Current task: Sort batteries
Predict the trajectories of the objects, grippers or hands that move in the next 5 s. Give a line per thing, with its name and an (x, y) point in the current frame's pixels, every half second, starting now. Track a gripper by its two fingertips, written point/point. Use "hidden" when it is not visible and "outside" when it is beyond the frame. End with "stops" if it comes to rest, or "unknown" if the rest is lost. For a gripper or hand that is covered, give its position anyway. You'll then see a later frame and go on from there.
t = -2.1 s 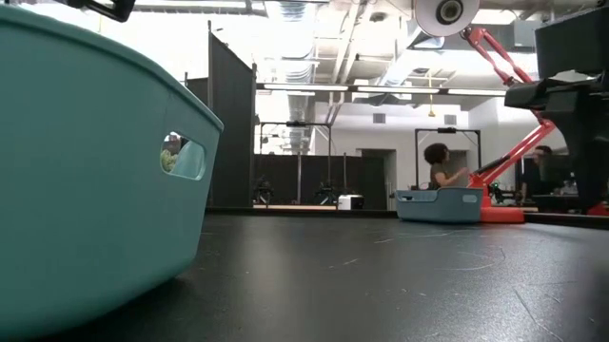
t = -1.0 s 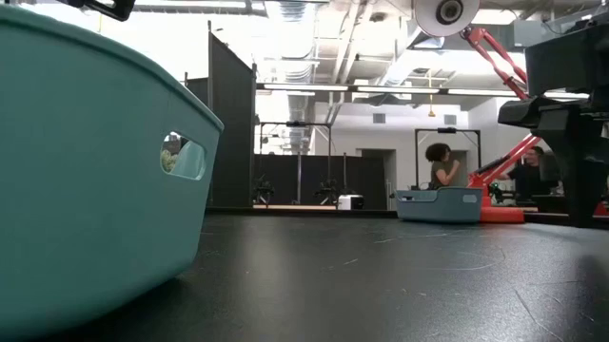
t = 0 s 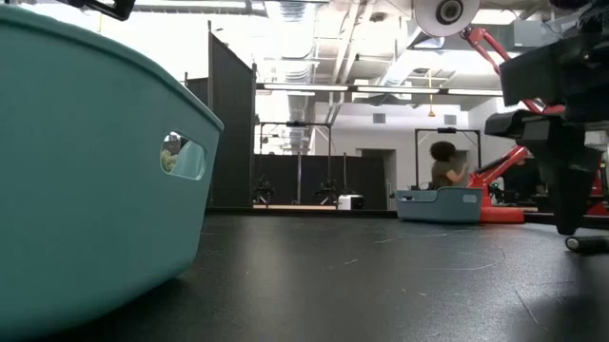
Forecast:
black and copper battery: (592, 244) (607, 246) (597, 245) (581, 243) (537, 227) (476, 180) (453, 142) (429, 104) (435, 147) (439, 179) hidden
left gripper: (33, 119)/(19, 119) (33, 119)/(19, 119) (33, 119)/(19, 119) (33, 119)/(19, 119) (33, 119)/(19, 119) (34, 118)/(20, 118) (38, 114)/(23, 114) (43, 109)/(27, 109) (62, 166)/(43, 166) (62, 185)/(43, 185) outside
right gripper: (565, 234)/(582, 226) (583, 250)/(602, 241) (578, 249)/(595, 246) (566, 247)/(582, 247) (522, 228)/(537, 230) (460, 176)/(470, 178) (439, 135)/(447, 139) (419, 93)/(424, 100) (425, 140)/(431, 143) (433, 172)/(439, 174) (418, 159)/(435, 160)

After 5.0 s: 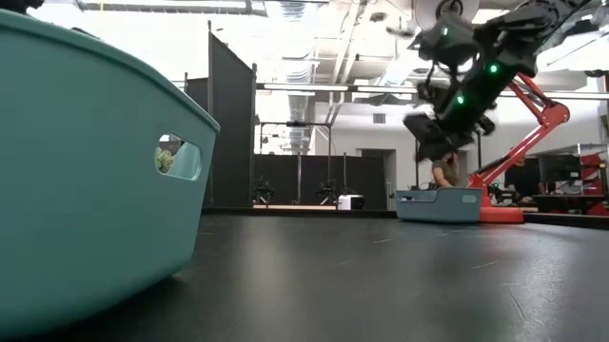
left gripper: outside outside outside outside outside outside (37, 122)/(21, 122) (52, 169)/(33, 169) (62, 186)/(43, 186) (62, 190)/(43, 190) (62, 195)/(43, 195)
right gripper: (418, 159)/(435, 160) (403, 130)/(419, 133) (389, 101)/(403, 105) (389, 98)/(402, 103) (388, 94)/(401, 101) (389, 92)/(401, 99) (389, 89)/(401, 98) (391, 86)/(402, 95) (413, 91)/(422, 99) (509, 147)/(515, 149) (605, 203)/(607, 199)

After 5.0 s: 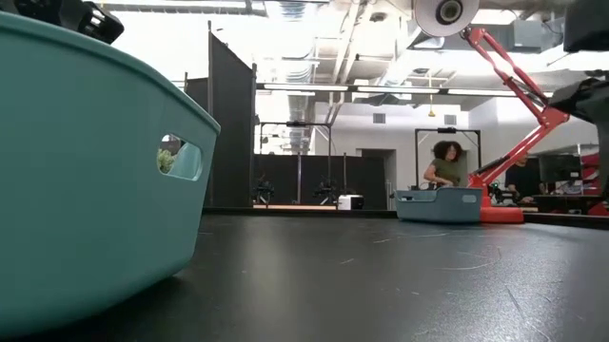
black and copper battery: hidden hidden hidden hidden hidden hidden hidden hidden hidden (471, 83) (437, 130)
right gripper: (605, 203)/(607, 199) (591, 206)/(599, 203) (580, 215)/(593, 214) (594, 219)/(607, 217) (599, 209)/(607, 207) outside outside outside outside (468, 82)/(476, 88) (435, 131)/(442, 134)

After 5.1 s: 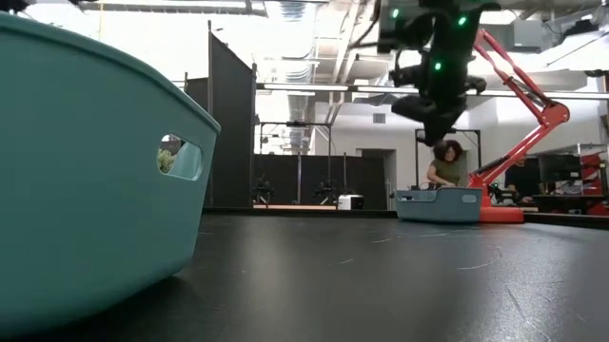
right gripper: (426, 143)/(433, 145) (417, 145)/(427, 144) (408, 147)/(422, 143) (404, 146)/(418, 141) (403, 145)/(418, 141) (402, 145)/(416, 140) (393, 137)/(405, 133) (382, 128)/(392, 124) (380, 127)/(391, 123) stops

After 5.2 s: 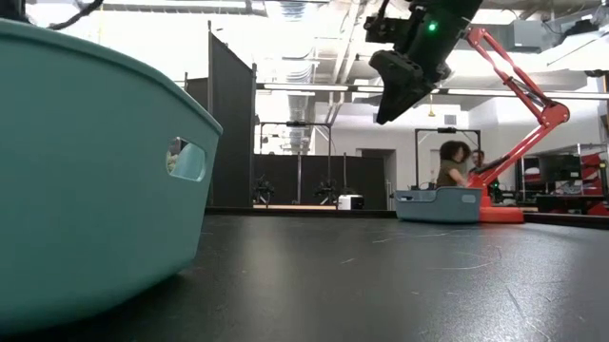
silver battery: hidden hidden hidden hidden hidden hidden (245, 241) (297, 240) (382, 238) (467, 237) (517, 236)
left gripper: outside outside outside outside (29, 152)/(11, 152) (63, 183)/(45, 183) (128, 219)/(109, 217) (171, 229)/(155, 226) (194, 230)/(184, 226) (218, 231)/(213, 226) (113, 168)/(105, 166)

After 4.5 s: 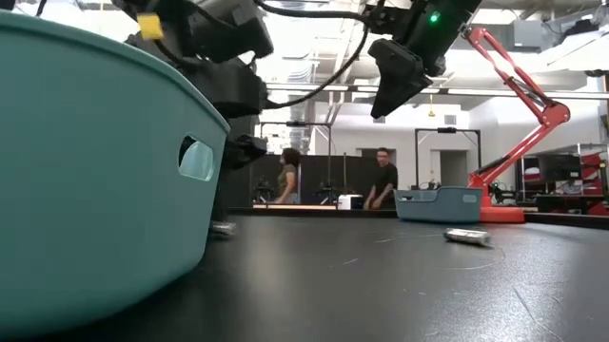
silver battery: (467, 237) (517, 236) (559, 236) (588, 236) (607, 235) (602, 235) (536, 201) hidden hidden hidden hidden
left gripper: (218, 231)/(213, 226) (113, 168)/(105, 166) (62, 166)/(52, 166) (43, 133)/(33, 133) (24, 105)/(11, 105) (24, 105)/(11, 105) (24, 114)/(11, 114) outside outside outside outside
right gripper: (373, 118)/(384, 115) (373, 118)/(384, 115) (410, 137)/(421, 134) (539, 213)/(557, 208) (594, 239)/(606, 234) (598, 239)/(605, 235) (523, 204)/(533, 199) (321, 115)/(330, 111) (118, 25)/(126, 22) (80, 21)/(90, 18) (82, 31)/(93, 28)

